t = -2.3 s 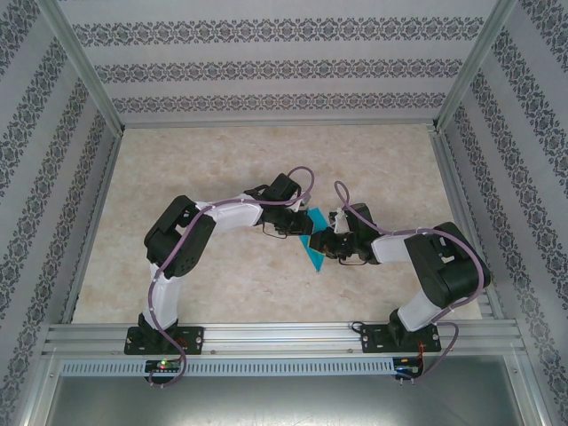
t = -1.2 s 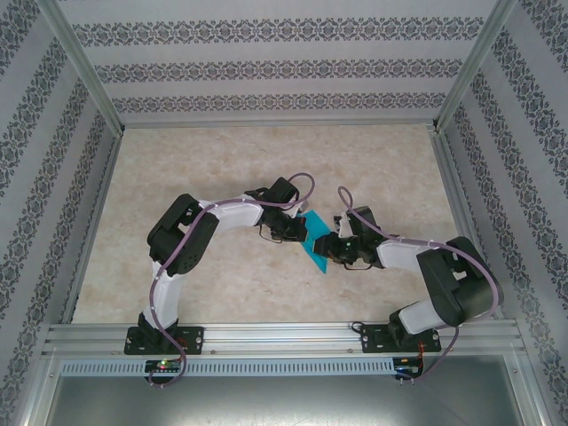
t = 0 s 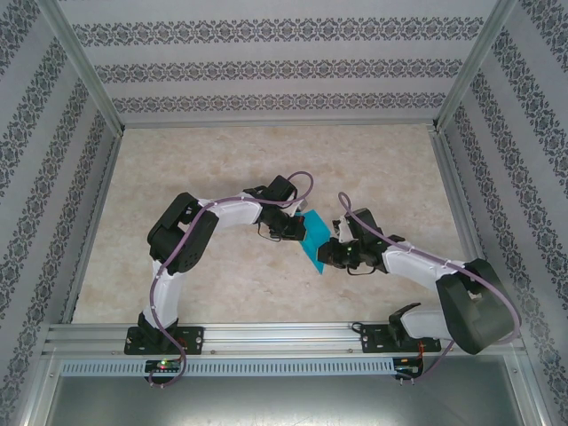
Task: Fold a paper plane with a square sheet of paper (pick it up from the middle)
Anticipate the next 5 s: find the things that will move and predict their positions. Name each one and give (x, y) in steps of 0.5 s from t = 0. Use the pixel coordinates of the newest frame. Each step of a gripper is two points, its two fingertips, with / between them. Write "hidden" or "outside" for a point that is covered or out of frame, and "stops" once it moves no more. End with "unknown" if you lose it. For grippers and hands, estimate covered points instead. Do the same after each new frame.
robot's left gripper: (302, 239)/(302, 239) (302, 239)/(302, 239) (302, 239)/(302, 239) (300, 239)/(303, 239) (294, 229)/(302, 229) (303, 226)/(307, 227) (303, 244)/(305, 244) stops

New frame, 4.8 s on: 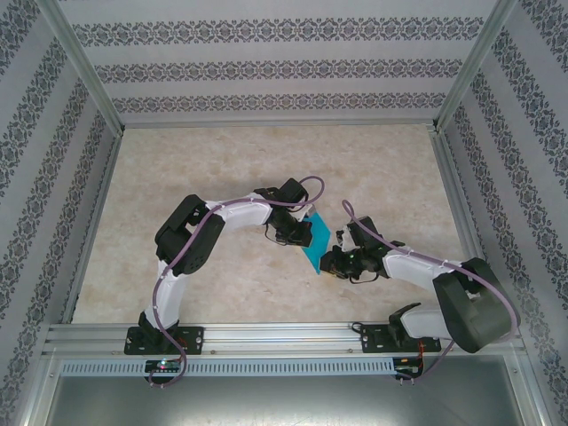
robot's right gripper: (319, 268)/(322, 270) (318, 268)/(320, 270) (316, 268)/(318, 270) (315, 269)/(317, 271) (313, 271)/(315, 272) (313, 271)/(316, 272) (313, 260)/(316, 261) (309, 265)/(311, 266) stops

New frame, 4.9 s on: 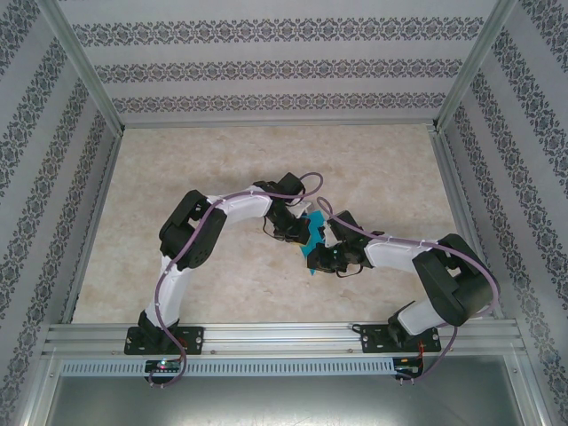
robot's left gripper: (304, 244)/(305, 244) (304, 243)/(304, 243) (302, 240)/(302, 240) (302, 240)/(302, 240) (302, 239)/(303, 239) (300, 225)/(301, 225) (298, 213)/(301, 212) (298, 204)/(303, 205) (307, 227)/(312, 226) (311, 234)/(316, 233) (313, 232)/(318, 231)
robot's right gripper: (308, 267)/(311, 267) (309, 267)/(313, 269) (304, 260)/(307, 262) (300, 253)/(303, 255) (302, 257)/(305, 258) stops

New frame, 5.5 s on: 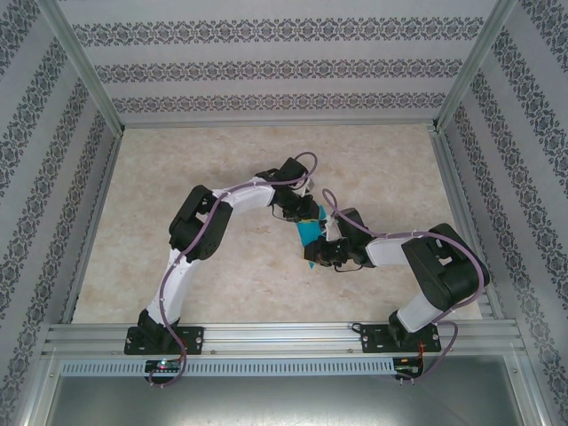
robot's left gripper: (312, 220)/(316, 219) (311, 211)/(315, 210) (310, 203)/(314, 202) (304, 195)/(309, 194) (294, 193)/(301, 192) (302, 228)/(309, 227) (313, 230)/(320, 230) (312, 240)/(318, 240) (311, 245)/(317, 245) (307, 240)/(313, 240) (303, 234)/(309, 234)
robot's right gripper: (303, 259)/(305, 260) (303, 259)/(305, 260) (303, 259)/(305, 260) (302, 261)/(305, 262) (305, 266)/(310, 268) (316, 252)/(321, 255) (316, 256)/(319, 258) (312, 263)/(314, 265) stops

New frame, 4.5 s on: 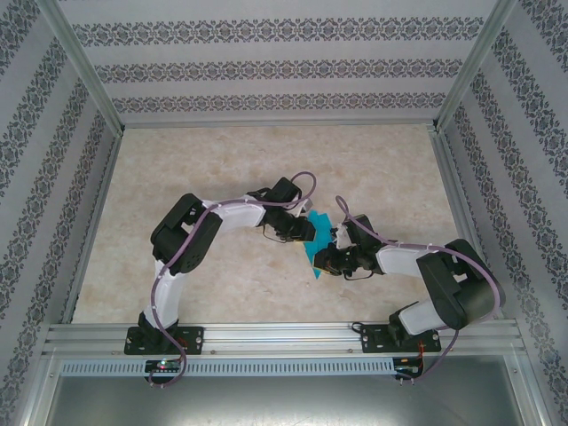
folded blue paper: (318, 239) (318, 240) (319, 241) (319, 241) (319, 241) (318, 240) (311, 228) (307, 205) (306, 202) (306, 199) (303, 199)
robot's left gripper: (307, 240)/(313, 240) (303, 234)/(309, 234) (301, 227)/(308, 227) (303, 225)/(310, 225) (299, 230)/(308, 231) (292, 232)/(304, 233) (277, 238)/(292, 237) (281, 235)/(297, 229) (291, 234)/(305, 226) (299, 233)/(306, 228) (301, 228)/(303, 227)
robot's right gripper: (313, 266)/(315, 267) (313, 266)/(315, 267) (316, 260)/(321, 263) (318, 239)/(326, 244) (313, 238)/(321, 243) (307, 243)/(312, 246) (304, 229)/(305, 229) (300, 207)/(300, 207) (298, 201)/(298, 201) stops

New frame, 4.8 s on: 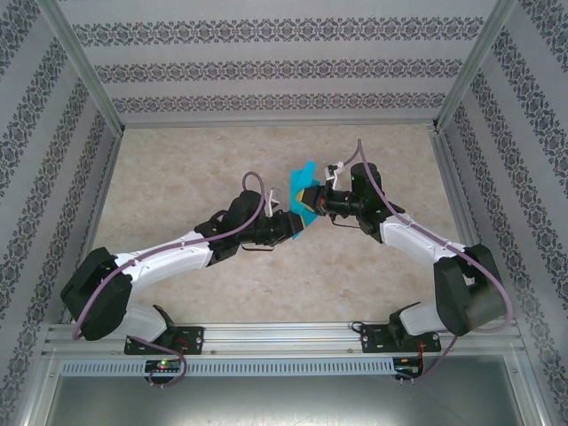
folded blue paper: (305, 197) (299, 202) (292, 208) (286, 213) (294, 230) (301, 243) (299, 244) (299, 244) (298, 244) (302, 244) (307, 243)
robot's left gripper: (301, 228)/(306, 226) (301, 229)/(301, 228) (275, 218)/(276, 218) (260, 233)/(261, 234) (279, 261)/(281, 267) (287, 259)/(296, 280) (276, 241)/(293, 259) (235, 228)/(256, 232) (238, 233)/(259, 235) (243, 237)/(263, 238) (266, 242)/(283, 243)
robot's right gripper: (296, 199)/(296, 199) (294, 198)/(297, 202) (312, 200)/(320, 206) (333, 200)/(343, 208) (334, 202)/(343, 211) (332, 206)/(341, 214) (316, 227)/(323, 232) (286, 250)/(290, 251) (286, 256)/(288, 256) (299, 265)/(300, 266) (303, 266)/(304, 266)

